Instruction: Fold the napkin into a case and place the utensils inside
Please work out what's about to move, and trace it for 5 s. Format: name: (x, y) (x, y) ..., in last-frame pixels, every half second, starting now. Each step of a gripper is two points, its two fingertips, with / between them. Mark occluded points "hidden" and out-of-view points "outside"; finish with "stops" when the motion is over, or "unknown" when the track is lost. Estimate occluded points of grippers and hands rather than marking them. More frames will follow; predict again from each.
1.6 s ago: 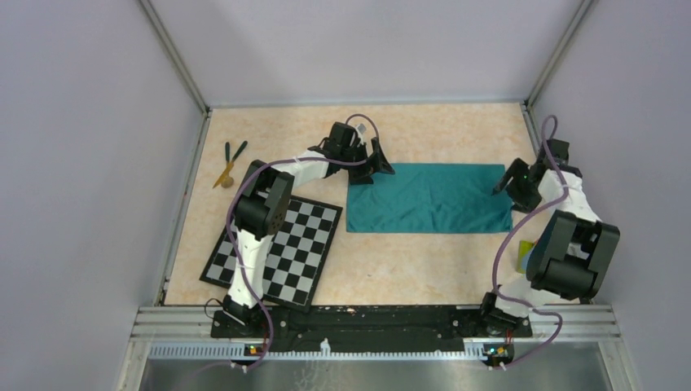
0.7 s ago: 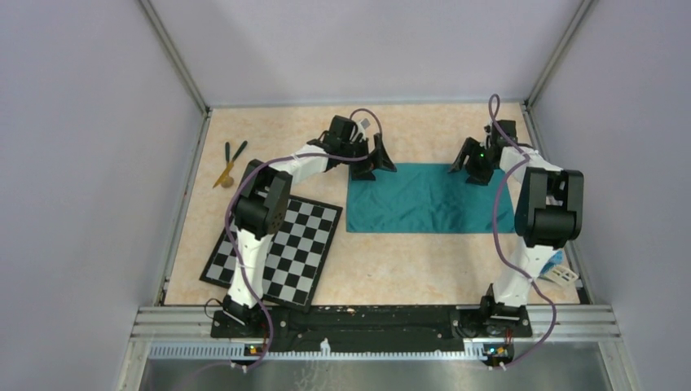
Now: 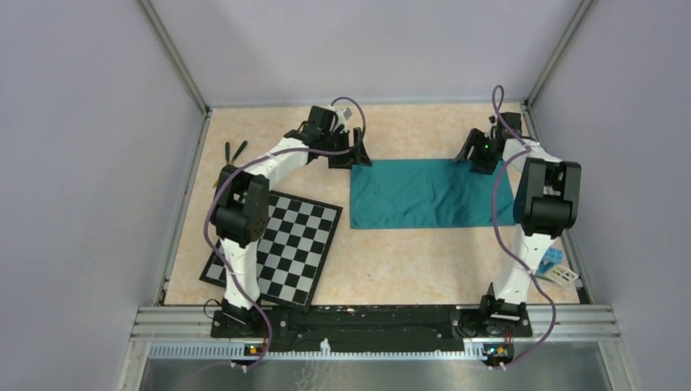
robot's left gripper: (352, 167)/(369, 164) (345, 174)/(354, 172) (350, 176)/(354, 174) (355, 167)/(355, 167) (357, 161)/(357, 161) (355, 169)/(355, 168) (346, 167)/(351, 165) (364, 165)/(369, 162) (351, 161)/(365, 154) (358, 157)/(376, 153) (372, 171)/(389, 169)
robot's right gripper: (455, 162)/(471, 170) (455, 163)/(470, 171) (455, 163)/(471, 171) (456, 161)/(471, 169) (456, 161)/(472, 169) (457, 161)/(473, 170) (478, 154)/(494, 164) (476, 155)/(492, 164) (472, 150)/(490, 158) (492, 164)/(512, 170) (492, 181)/(513, 185)

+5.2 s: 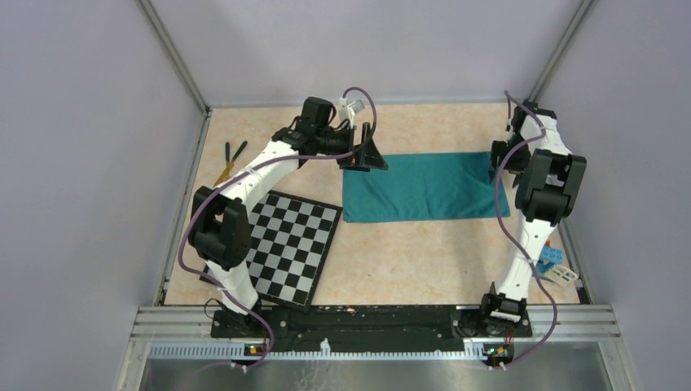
teal napkin: (424, 188) (424, 188) (424, 188) (429, 189) (442, 187) (438, 187) (428, 188) (418, 188) stops
robot's left gripper: (371, 169)/(387, 167) (370, 169)/(386, 166) (370, 168)/(385, 166) (370, 169)/(386, 166) (370, 169)/(386, 166) (359, 164)/(377, 162) (341, 154)/(361, 150) stops
robot's right gripper: (491, 183)/(511, 187) (486, 182)/(503, 184) (485, 182)/(496, 184) (493, 183)/(493, 183) (514, 167)/(514, 167) (445, 166)/(445, 166) (409, 175)/(409, 175) (398, 179)/(398, 179) (392, 178)/(392, 178) (388, 181)/(391, 182) (403, 167)/(423, 174)

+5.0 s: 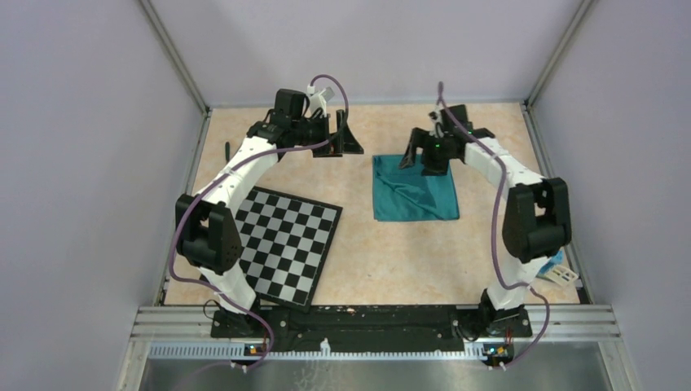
teal napkin: (416, 188) (416, 188) (416, 188) (415, 188) (415, 189) (415, 189) (413, 190) (412, 190) (410, 190) (413, 178) (416, 168)
robot's left gripper: (343, 154)/(362, 151) (343, 154)/(362, 151) (343, 154)/(362, 151) (343, 154)/(362, 151) (343, 154)/(362, 151) (343, 154)/(362, 151) (343, 154)/(362, 151) (342, 154)/(362, 151) (344, 156)/(363, 155) (373, 182)/(393, 181) (371, 145)/(391, 142)
robot's right gripper: (400, 168)/(420, 174) (412, 177)/(429, 186) (414, 176)/(430, 184) (413, 171)/(426, 178) (397, 182)/(409, 189) (398, 177)/(411, 185) (401, 192)/(413, 198) (378, 214)/(389, 219) (407, 208)/(413, 210) (440, 205)/(440, 205) (443, 169)/(454, 174)

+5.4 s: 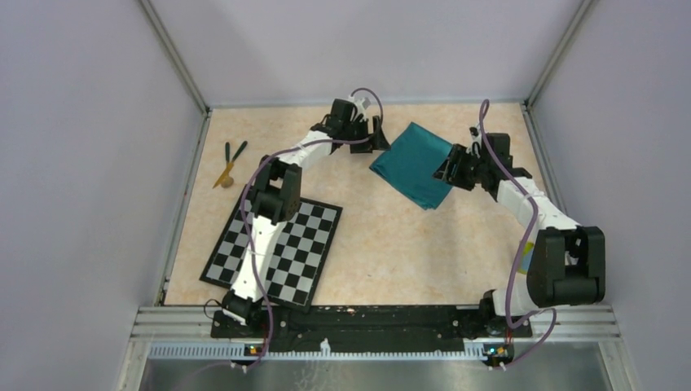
teal napkin: (418, 165) (423, 175) (428, 183) (428, 183) (428, 183) (428, 183) (428, 183) stops
robot's left gripper: (373, 153)/(390, 150) (383, 204)/(403, 203) (387, 209)/(394, 208) (393, 209)/(399, 208) (395, 212)/(401, 210) (400, 210)/(400, 210) (398, 210)/(398, 210) (391, 211)/(391, 211) (388, 214)/(388, 214) (389, 208)/(389, 208) (383, 213)/(383, 213)
robot's right gripper: (433, 176)/(444, 180) (444, 193)/(455, 198) (464, 199)/(472, 205) (462, 198)/(469, 204) (461, 199)/(467, 204) (461, 199)/(467, 204) (462, 200)/(467, 205) (462, 202)/(468, 207) (452, 205)/(459, 209) (450, 205)/(457, 209) (406, 188)/(422, 195)

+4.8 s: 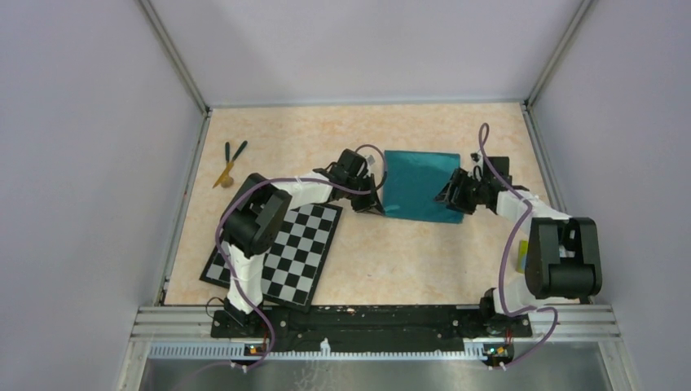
robot's left gripper: (384, 213)/(384, 213) (383, 216)/(383, 216) (386, 218)/(387, 218) (378, 216)/(387, 213) (387, 216)/(389, 215) (394, 215)/(396, 215) (386, 217)/(393, 215) (391, 213)/(397, 212) (401, 207)/(402, 207) (398, 216)/(398, 216) (398, 215)/(398, 215)
robot's right gripper: (434, 200)/(445, 206) (380, 178)/(391, 187) (378, 175)/(386, 183) (445, 166)/(458, 176) (458, 201)/(466, 207) (455, 204)/(464, 211) (455, 199)/(461, 203) (458, 205)/(461, 208) (419, 177)/(430, 185) (383, 173)/(390, 183) (377, 161)/(384, 170)

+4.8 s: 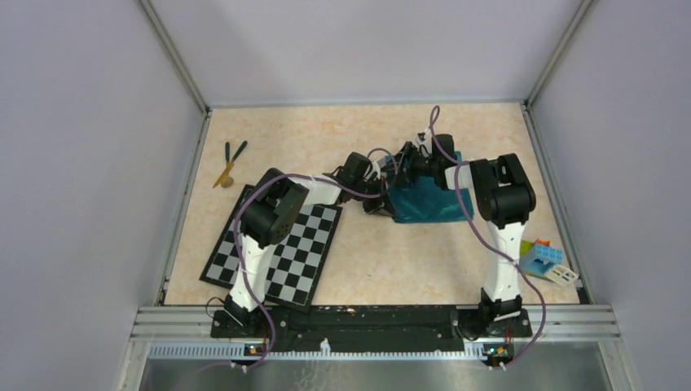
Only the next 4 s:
robot's right gripper: (378, 170)/(384, 178) (370, 140)/(377, 147) (397, 126)/(405, 137) (431, 143)/(437, 155) (437, 142)/(443, 154) (451, 138)/(462, 150) (458, 197)/(469, 206) (460, 206)/(469, 213) (459, 215)/(468, 222)

